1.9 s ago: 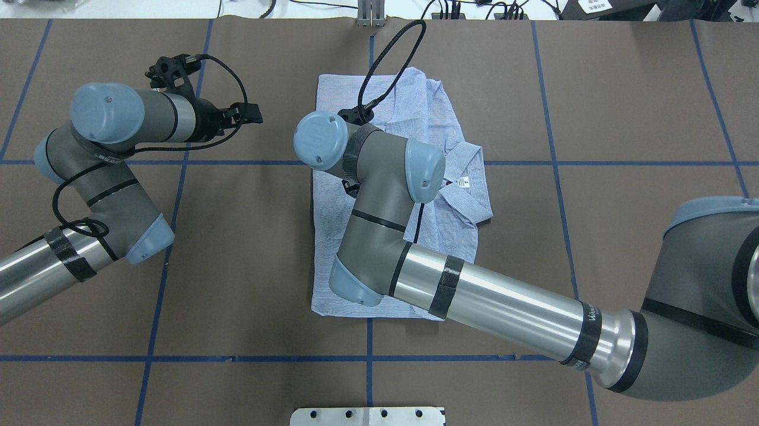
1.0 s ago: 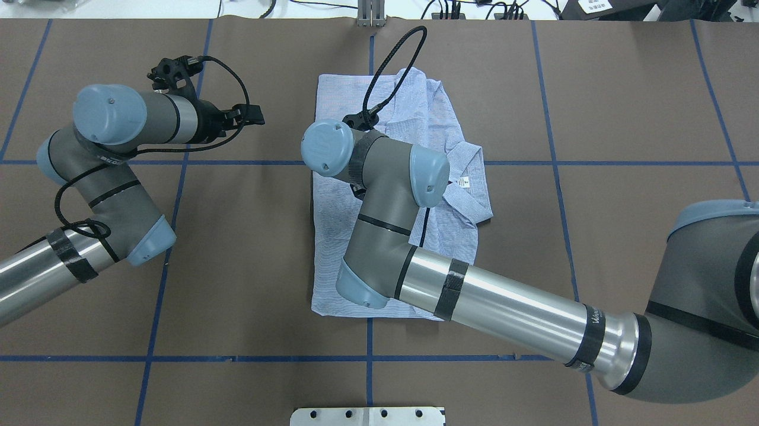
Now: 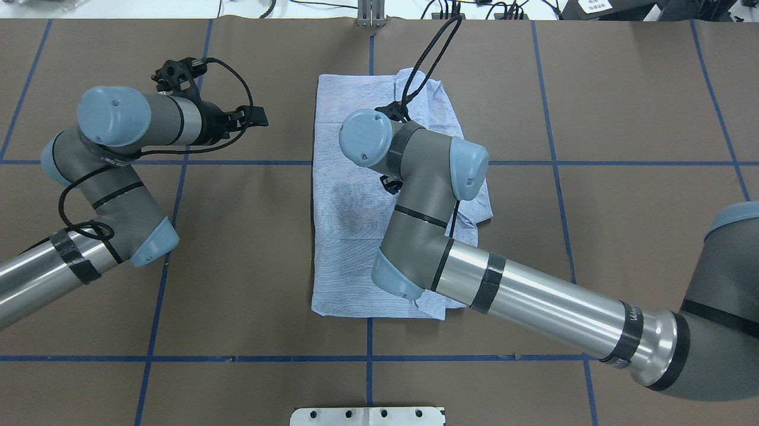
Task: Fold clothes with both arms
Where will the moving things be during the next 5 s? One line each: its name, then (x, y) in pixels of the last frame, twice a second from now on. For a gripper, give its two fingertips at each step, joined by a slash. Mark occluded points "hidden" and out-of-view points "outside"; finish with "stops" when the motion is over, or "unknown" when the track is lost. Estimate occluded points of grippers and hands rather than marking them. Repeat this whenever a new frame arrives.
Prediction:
robot's left gripper: (229, 133)/(264, 121) (233, 135)/(269, 123) (236, 134)/(271, 122) (241, 133)/(276, 120) (242, 141)/(278, 128) (252, 203)/(291, 188) (286, 271)/(325, 253) (300, 303)/(341, 287) (308, 303)/(344, 289) (316, 301)/(336, 293) (317, 300)/(334, 294)
robot's right gripper: (413, 184)/(449, 163) (447, 184)/(483, 160) (486, 182)/(522, 156) (501, 167)/(538, 141) (479, 170)/(520, 147) (474, 190)/(521, 175) (478, 201)/(530, 193) (467, 204)/(519, 201) stops

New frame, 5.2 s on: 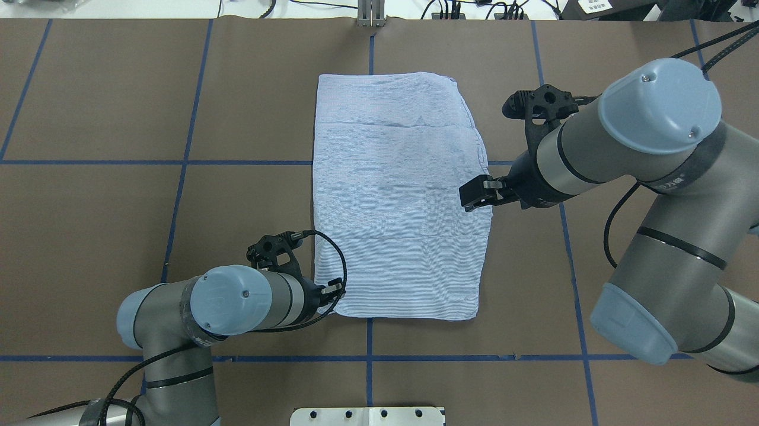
robot's right gripper: (468, 206)/(519, 203) (468, 206)/(520, 203) (467, 208)/(518, 205) (450, 226)/(502, 231) (447, 258)/(496, 270) (442, 290)/(488, 308) (436, 303)/(480, 321) (432, 297)/(475, 315) (438, 292)/(481, 310) stops

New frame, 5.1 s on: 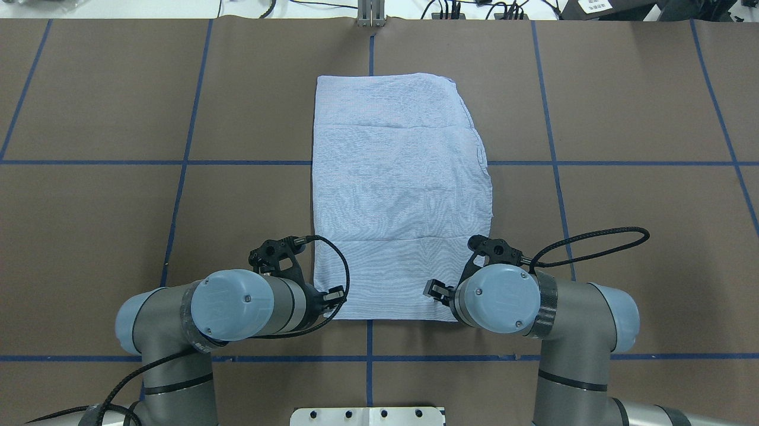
light blue striped shirt: (398, 198) (398, 198) (398, 198) (398, 198) (398, 198) (398, 199) (398, 201) (398, 210) (398, 219) (401, 236) (404, 270)
robot's left gripper: (327, 305)/(328, 305) (327, 305)/(328, 305) (328, 305)/(328, 305) (329, 306)/(330, 305) (330, 305)/(331, 305) (330, 305)/(331, 305) (331, 305)/(331, 305) (332, 305)/(333, 305) (331, 305)/(332, 305) (334, 328)/(335, 327) (320, 375)/(321, 375)
robot's right gripper: (441, 295)/(484, 313) (441, 298)/(482, 314) (443, 299)/(482, 315) (444, 299)/(484, 315) (445, 299)/(483, 314) (455, 303)/(469, 309) (456, 303)/(462, 305) (453, 297)/(455, 298) (451, 303)/(453, 304) (454, 342)/(455, 342) (468, 377)/(470, 378)

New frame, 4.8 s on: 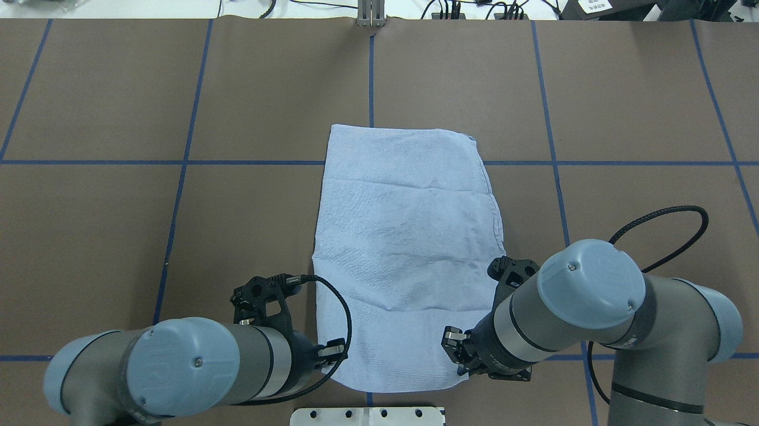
light blue striped shirt: (407, 259) (401, 284) (400, 266) (402, 244) (403, 229) stops
robot's left gripper: (330, 354)/(331, 353) (315, 393)/(316, 393) (318, 349)/(319, 349) (323, 260)/(324, 260) (320, 203)/(320, 203) (327, 180)/(328, 180) (326, 180)/(327, 179) (325, 180)/(326, 180) (327, 178)/(328, 177) (301, 162)/(330, 150) (281, 157)/(320, 140)
robot's right gripper: (462, 367)/(463, 368) (470, 378)/(472, 379) (468, 310)/(470, 311) (467, 245)/(469, 246) (473, 200)/(474, 201) (460, 177)/(462, 178) (453, 173)/(454, 174) (448, 170)/(449, 170) (448, 170)/(450, 171) (436, 151)/(466, 167) (418, 151)/(460, 170)

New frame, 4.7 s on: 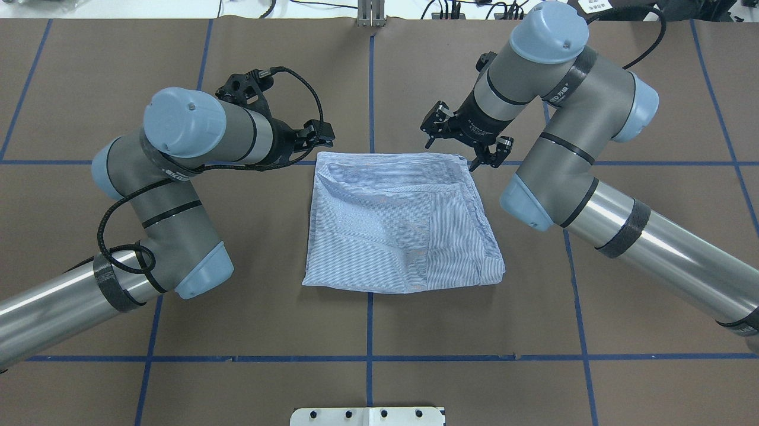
robot's left gripper: (293, 159)/(328, 144) (274, 154)/(315, 138) (248, 150)/(290, 137) (233, 143)/(276, 131) (221, 137)/(263, 124) (214, 136)/(256, 122) (189, 125)/(232, 116) (77, 70)/(123, 77) outside outside outside
robot's right gripper: (430, 146)/(470, 166) (406, 163)/(449, 180) (373, 198)/(417, 207) (348, 195)/(391, 196) (343, 180)/(385, 177) (346, 151)/(387, 147) (390, 98)/(433, 97) (507, 56)/(554, 49) (688, 54)/(734, 46) outside outside

